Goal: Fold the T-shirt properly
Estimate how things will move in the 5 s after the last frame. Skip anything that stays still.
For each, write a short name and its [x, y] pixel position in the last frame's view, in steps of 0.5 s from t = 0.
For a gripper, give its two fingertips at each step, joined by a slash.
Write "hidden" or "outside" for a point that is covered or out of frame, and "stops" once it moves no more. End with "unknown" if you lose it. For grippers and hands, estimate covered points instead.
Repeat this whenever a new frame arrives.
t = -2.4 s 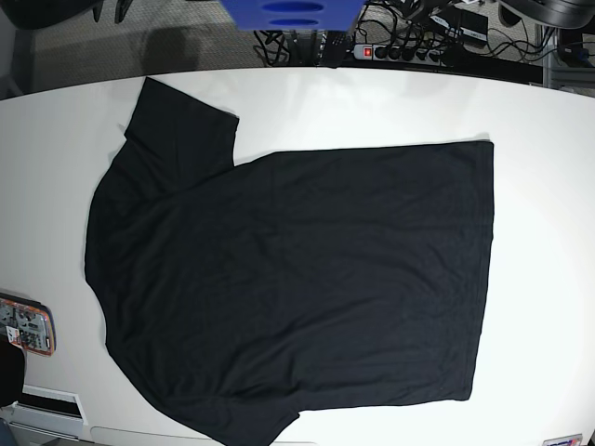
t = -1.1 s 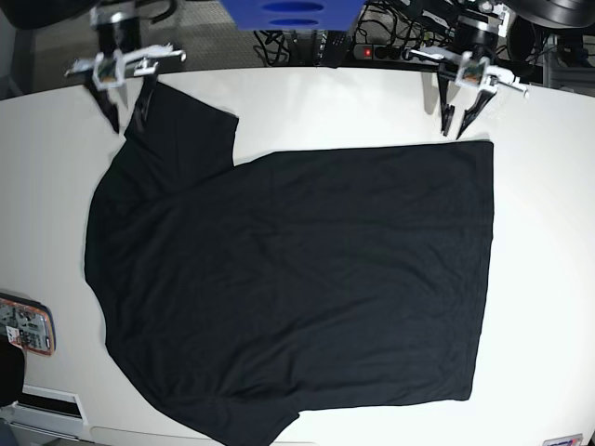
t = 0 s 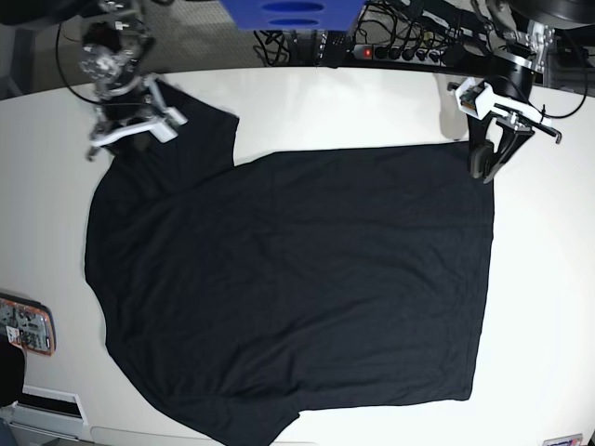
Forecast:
robot's left gripper: [488, 180]/[479, 176] [481, 178]/[473, 174] [488, 179]/[480, 174] [490, 175]/[483, 170] [487, 158]/[479, 153] [486, 159]/[479, 154] [487, 160]/[479, 155] [487, 161]/[480, 156] [526, 141]/[519, 136] [538, 159]/[533, 153] [486, 165]/[483, 159]
robot's right gripper: [124, 146]/[112, 160] [189, 107]/[179, 123] [191, 88]/[181, 102] [192, 81]/[181, 96] [182, 85]/[170, 99] [172, 93]/[158, 105] [158, 112]/[145, 123] [149, 111]/[149, 111] stops

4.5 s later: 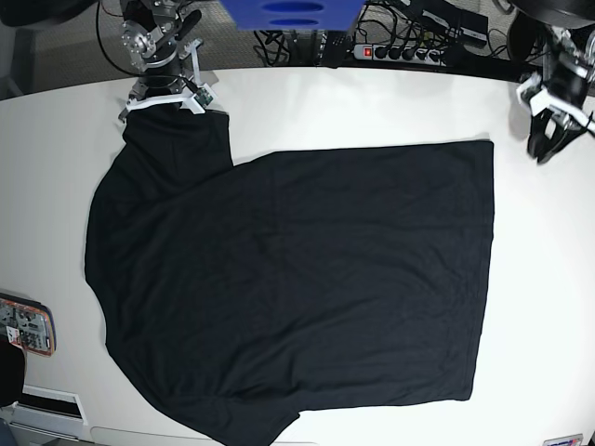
black T-shirt: [277, 270] [277, 270] [277, 270] [277, 270] [277, 270] [276, 271] [276, 271] [276, 271] [276, 274] [277, 282] [278, 292]
robot's left gripper: [538, 159]/[533, 153] [486, 165]/[483, 159] [476, 159]/[473, 153] [485, 150]/[483, 143] [482, 144]/[477, 130] [470, 164]/[468, 150] [463, 156]/[463, 155] [459, 171]/[458, 170] [480, 182]/[480, 181] [483, 214]/[482, 212] [487, 252]/[486, 251]
robot's right gripper: [150, 110]/[150, 111] [150, 111]/[149, 111] [150, 111]/[149, 111] [150, 111]/[149, 111] [150, 111]/[150, 111] [150, 110]/[149, 111] [150, 111]/[149, 111] [150, 112]/[150, 112] [147, 128]/[147, 128] [121, 168]/[120, 169] [117, 253]/[117, 253]

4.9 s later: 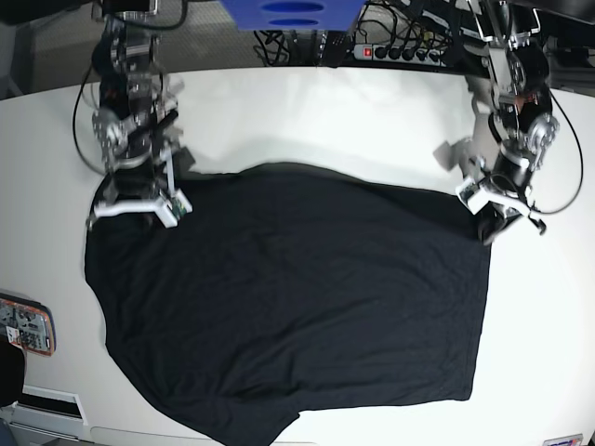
black T-shirt: [278, 291] [278, 298] [279, 305] [279, 310] [279, 310] [283, 319] stops
robot's left gripper: [486, 247]/[485, 246] [471, 264]/[470, 263] [479, 289]/[477, 288] [470, 278]/[469, 277] [470, 263]/[469, 262] [470, 262]/[469, 261] [498, 276]/[497, 275] [470, 301]/[469, 300] [472, 288]/[471, 287] [473, 291]/[472, 290] [493, 309]/[467, 279]
robot's right gripper: [121, 226]/[121, 227] [114, 279]/[114, 279] [123, 269]/[122, 269] [134, 281]/[133, 281] [149, 287]/[149, 287] [119, 296]/[119, 296] [124, 302]/[124, 302] [148, 293]/[148, 293] [149, 298]/[122, 304] [149, 325]/[117, 333] [145, 324]/[112, 333]

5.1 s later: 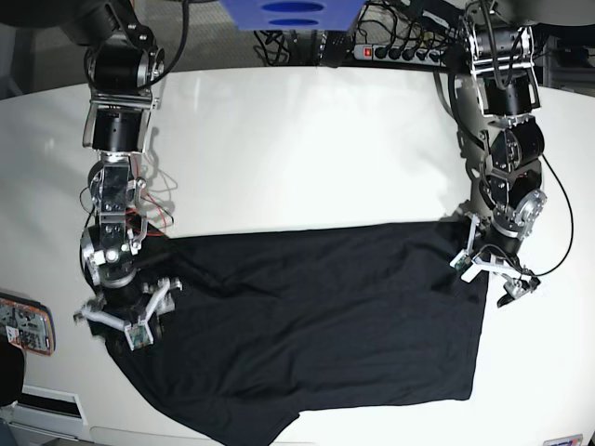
black T-shirt: [281, 319] [281, 319] [281, 319] [280, 316] [281, 301] [290, 268] [297, 242] [293, 224] [288, 213] [284, 204] [284, 203]
robot's left gripper: [499, 310]/[471, 277] [482, 300]/[434, 284] [482, 279]/[434, 278] [481, 261]/[435, 259] [483, 232]/[436, 227] [498, 184]/[449, 177] [515, 139]/[464, 135] [510, 111]/[461, 109] [515, 114]/[466, 110] stops
robot's right gripper: [143, 321]/[110, 330] [160, 305]/[127, 309] [165, 282]/[135, 279] [170, 252]/[140, 250] [170, 223]/[139, 222] [170, 193]/[138, 194] [173, 165]/[140, 168] [162, 144]/[133, 146] [160, 122]/[133, 125] [163, 109]/[136, 112] [162, 107]/[135, 111]

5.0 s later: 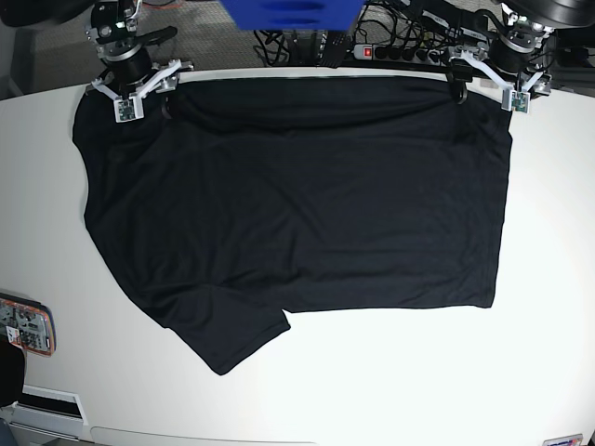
robot's left gripper: [519, 115]/[470, 110] [532, 149]/[477, 142] [563, 241]/[504, 235] [562, 321]/[505, 317] [516, 311]/[471, 312] [509, 295]/[466, 298] [479, 281]/[435, 268] [489, 279]/[444, 271] [516, 287]/[470, 289] [518, 283]/[473, 285] [508, 267]/[463, 264]
robot's right gripper: [162, 107]/[135, 111] [161, 145]/[132, 149] [154, 208]/[124, 211] [213, 213]/[183, 223] [241, 202]/[212, 214] [239, 198]/[210, 210] stops

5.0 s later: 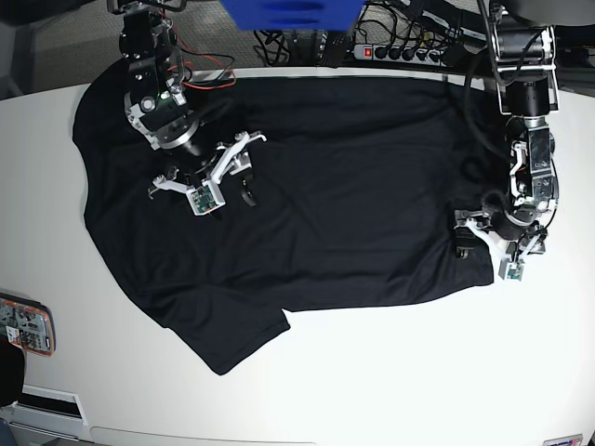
black T-shirt: [282, 201] [282, 201] [282, 201] [282, 201] [282, 201] [282, 201] [282, 201] [282, 201] [282, 201] [284, 205] [288, 213]
robot's left gripper: [508, 267]/[463, 264] [518, 285]/[474, 284] [500, 285]/[457, 284] [484, 284]/[481, 284] [485, 285]/[483, 285] [489, 286]/[487, 286] [489, 285]/[486, 286] [489, 280]/[487, 280] [489, 280]/[487, 280] [489, 280]/[487, 280] [491, 289]/[489, 289]
robot's right gripper: [239, 194]/[210, 205] [239, 186]/[211, 198] [238, 182]/[209, 193] [238, 181]/[209, 193] [234, 205]/[205, 217] [207, 343]/[174, 353] [205, 343]/[178, 349] [176, 315]/[153, 317] [173, 301]/[151, 302] [162, 302]/[162, 302] [162, 330]/[162, 330]

